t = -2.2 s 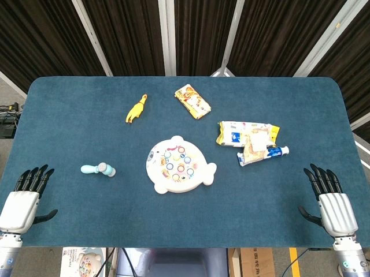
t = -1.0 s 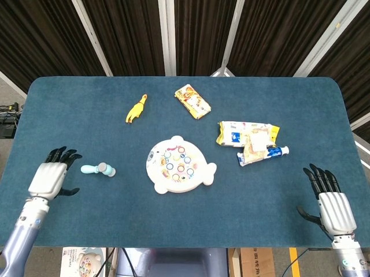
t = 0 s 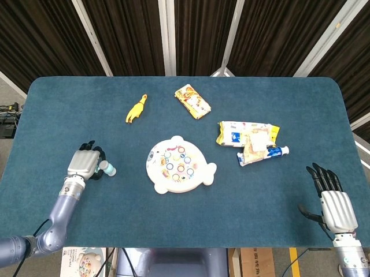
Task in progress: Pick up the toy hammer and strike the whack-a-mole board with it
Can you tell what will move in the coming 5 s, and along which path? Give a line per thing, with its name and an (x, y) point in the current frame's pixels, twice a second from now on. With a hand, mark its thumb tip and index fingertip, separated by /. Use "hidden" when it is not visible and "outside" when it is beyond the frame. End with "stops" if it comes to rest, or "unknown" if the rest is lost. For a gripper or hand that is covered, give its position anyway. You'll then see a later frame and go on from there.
light blue toy hammer: (99, 168) (99, 169) (99, 169) (99, 169) (100, 168) (106, 162) (118, 153) (145, 142) (165, 145) (177, 149) (182, 150)
left robot hand: (101, 173)/(103, 161) (101, 173)/(103, 162) (101, 174)/(103, 163) (102, 174)/(103, 163) (102, 172)/(103, 163) (108, 167)/(108, 158) (120, 159)/(120, 148) (145, 149)/(147, 137) (163, 152)/(167, 140) (175, 155)/(179, 144) (179, 157)/(183, 146)

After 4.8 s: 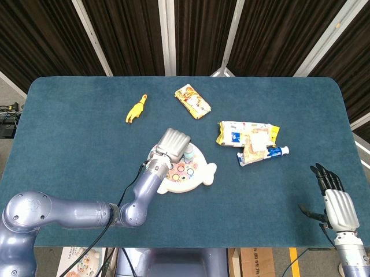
light blue toy hammer: (182, 149) (182, 151) (180, 150) (172, 146) (168, 147) (171, 150) (172, 150) (157, 145) (122, 153) (107, 160) (102, 167)
left robot hand: (179, 156)/(183, 145) (179, 158)/(184, 147) (177, 157)/(182, 146) (169, 153)/(174, 142) (165, 154)/(170, 142) (168, 156)/(172, 145) (169, 156)/(173, 145) (155, 152)/(159, 140) (122, 159)/(126, 147) (107, 166)/(111, 153) (102, 172)/(108, 158)

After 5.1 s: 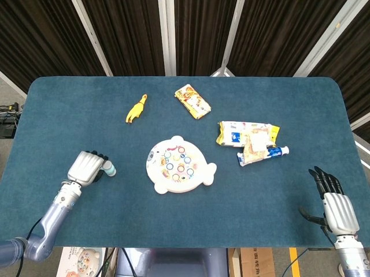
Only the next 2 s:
left robot hand: (101, 174)/(107, 159) (102, 174)/(107, 160) (101, 174)/(106, 160) (97, 179)/(103, 160) (94, 181)/(100, 160)

